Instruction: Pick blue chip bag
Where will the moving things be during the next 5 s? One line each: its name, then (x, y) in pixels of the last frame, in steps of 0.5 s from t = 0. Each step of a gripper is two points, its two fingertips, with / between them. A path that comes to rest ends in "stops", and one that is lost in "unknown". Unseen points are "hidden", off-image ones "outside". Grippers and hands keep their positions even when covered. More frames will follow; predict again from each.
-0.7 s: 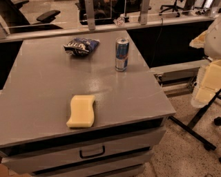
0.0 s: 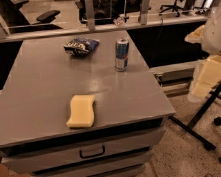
robot gripper: (193, 99)/(186, 39) (166, 87)/(158, 26) (139, 74)/(131, 12) (119, 66)/(112, 5) (113, 68)/(109, 11) (106, 68)/(106, 16) (98, 67)/(100, 20) (93, 66)/(95, 23) (88, 64)/(91, 26) (84, 60)/(87, 30) (82, 53)/(84, 37)

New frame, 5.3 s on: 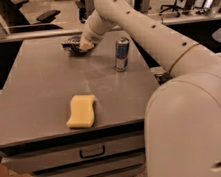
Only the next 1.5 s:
blue chip bag: (79, 45) (79, 43) (78, 39) (80, 32)
robot gripper: (80, 48)/(82, 41) (82, 42)/(83, 38) (83, 34)/(85, 29) (87, 26)/(89, 21)

